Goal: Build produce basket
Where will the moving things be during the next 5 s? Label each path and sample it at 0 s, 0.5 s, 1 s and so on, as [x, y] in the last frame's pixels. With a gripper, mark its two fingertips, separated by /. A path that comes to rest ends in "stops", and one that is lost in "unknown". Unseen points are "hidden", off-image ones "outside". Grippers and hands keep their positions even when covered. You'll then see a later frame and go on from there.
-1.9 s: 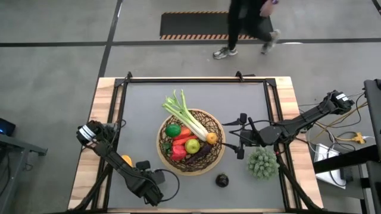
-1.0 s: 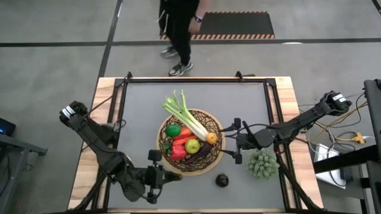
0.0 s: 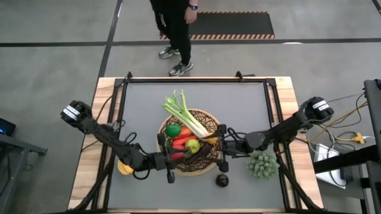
green cucumber: [184, 154] [185, 153] [188, 152] [191, 148] [193, 147] [194, 147] [196, 145] [201, 143] [206, 142] [208, 143] [209, 145]
robot's left gripper: [188, 152]/[189, 156] [189, 151]/[190, 154] [191, 151]/[192, 154] [195, 146]/[196, 149] [197, 147]/[197, 150] [197, 147]/[197, 151] [196, 141]/[198, 154] [192, 137]/[195, 150] [189, 139]/[191, 152] [185, 141]/[187, 154] [184, 143]/[186, 156]
robot's right gripper: [202, 157]/[201, 139] [195, 150]/[196, 133] [195, 148]/[196, 131] [195, 152]/[194, 135] [192, 150]/[191, 139] [192, 147]/[191, 143] [193, 145]/[193, 141] [201, 144]/[201, 140] [212, 144]/[212, 140] [221, 144]/[222, 141] [222, 145]/[222, 139]

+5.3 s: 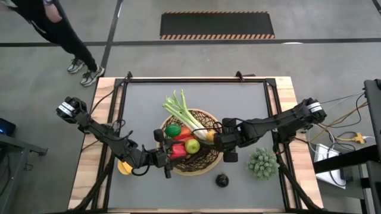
yellow starfruit: [125, 165] [125, 165] [125, 165] [125, 165] [125, 165] [125, 165] hidden [130, 164] [154, 161] [178, 150] [189, 139]
robot's left gripper: [184, 143]/[186, 156] [184, 143]/[186, 156] [184, 143]/[186, 156] [177, 161]/[177, 175] [159, 170]/[161, 181] [120, 165]/[129, 171] [120, 164]/[128, 168] [126, 169]/[127, 169] [141, 169]/[141, 169] [174, 153]/[174, 153] [184, 142]/[185, 142]
robot's right gripper: [222, 145]/[222, 138] [222, 142]/[222, 134] [222, 142]/[222, 134] [218, 141]/[217, 133] [215, 146]/[214, 137] [215, 147]/[214, 138] [215, 147]/[214, 138] [216, 147]/[215, 139] [216, 147]/[215, 139] [216, 147]/[215, 139] [219, 146]/[218, 137]

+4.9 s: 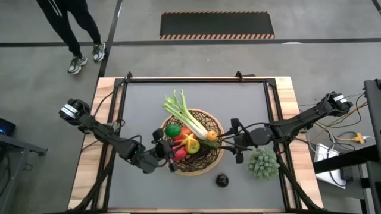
robot's left gripper: [184, 143]/[184, 144] [183, 135]/[183, 136] [186, 138]/[186, 138] [184, 135]/[187, 139] [185, 138]/[188, 144] stops
robot's right gripper: [218, 146]/[217, 138] [220, 145]/[219, 137] [220, 145]/[219, 137] [220, 145]/[219, 137] [220, 145]/[219, 137] [220, 145]/[219, 136] [219, 145]/[219, 136] [225, 161]/[222, 152] [230, 182]/[227, 173] [232, 194]/[228, 186] [224, 191]/[222, 179]

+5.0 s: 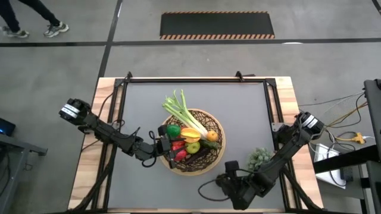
dark purple mangosteen: [222, 180] [222, 180] [222, 180] [224, 182] [214, 177] [205, 149] [203, 149] [203, 149] [202, 148] [201, 147] [196, 144]
robot's left gripper: [186, 140]/[188, 146] [185, 138]/[187, 144] [182, 135]/[184, 141] [180, 133]/[182, 140] [180, 143]/[180, 150] [181, 140]/[181, 151] [193, 137]/[191, 152] [200, 139]/[199, 154] [202, 143]/[201, 153] [201, 141]/[200, 152] [195, 137]/[197, 147]
robot's right gripper: [224, 191]/[222, 179] [223, 189]/[225, 175] [223, 187]/[224, 174] [226, 187]/[226, 179] [218, 179]/[216, 173] [207, 150]/[206, 148] [205, 148]/[203, 147] [205, 148]/[203, 147] [204, 147]/[202, 144] [205, 150]/[203, 144] [212, 147]/[213, 137]

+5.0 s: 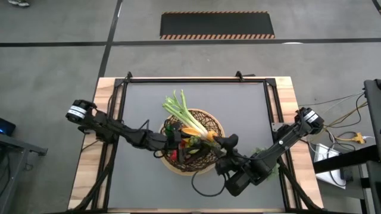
dark purple mangosteen: [196, 144] [192, 153] [192, 160] stops
robot's left gripper: [195, 137]/[197, 147] [192, 147]/[192, 157] [191, 146]/[191, 159] [182, 152]/[179, 166] [164, 138]/[163, 152] [156, 128]/[156, 142] [153, 117]/[156, 130] [153, 111]/[157, 123] [153, 109]/[157, 121] [155, 111]/[159, 121] [158, 115]/[162, 126]
robot's right gripper: [212, 147]/[213, 137] [215, 145]/[218, 134] [216, 145]/[219, 134] [212, 145]/[214, 134] [192, 155]/[188, 142] [209, 141]/[207, 126] [231, 130]/[232, 115] [243, 119]/[246, 105] [243, 117]/[247, 104] [241, 119]/[244, 106] [239, 124]/[241, 111]

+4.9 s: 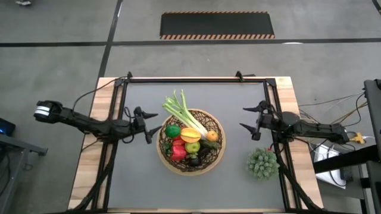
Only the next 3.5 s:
robot's left gripper: [158, 115]/[162, 125] [159, 119]/[162, 130] [158, 122]/[161, 132] [161, 122]/[164, 132] stops

